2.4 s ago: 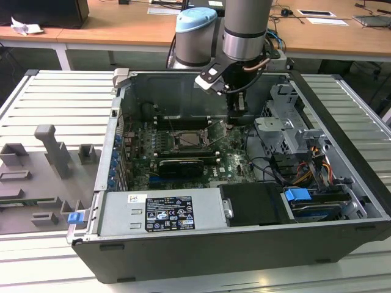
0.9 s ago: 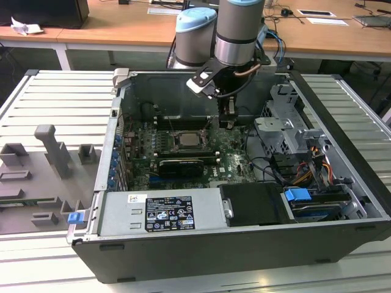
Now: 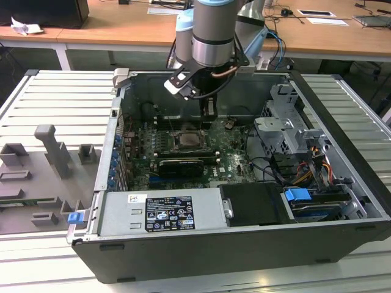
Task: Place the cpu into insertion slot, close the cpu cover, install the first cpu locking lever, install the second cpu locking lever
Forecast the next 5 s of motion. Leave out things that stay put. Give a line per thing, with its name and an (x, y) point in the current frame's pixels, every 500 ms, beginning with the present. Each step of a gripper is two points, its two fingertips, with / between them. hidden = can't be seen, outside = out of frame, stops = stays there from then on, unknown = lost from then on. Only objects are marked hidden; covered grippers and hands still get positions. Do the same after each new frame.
metal cpu socket cover: (201, 130) (196, 134) (192, 139) stops
gripper: (204, 130)/(204, 130) (201, 133)/(201, 133) (195, 134)/(195, 134) (192, 134)/(192, 134) (191, 134)/(191, 134) (190, 133)/(190, 133) stops

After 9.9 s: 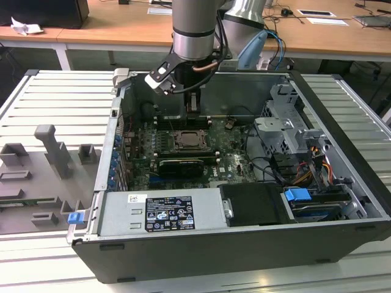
gripper: (191, 127)/(191, 127) (191, 126)/(191, 126) (191, 126)/(191, 126) (191, 125)/(191, 125) (191, 125)/(191, 125) (191, 124)/(191, 123) (191, 122)/(191, 122) (191, 120)/(191, 120) (192, 118)/(192, 118) stops

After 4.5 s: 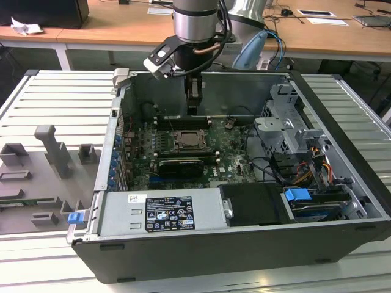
gripper: (192, 116)/(192, 116) (192, 116)/(192, 116) (192, 115)/(192, 114) (192, 113)/(192, 113) (192, 112)/(192, 112) (192, 110)/(192, 110) stops

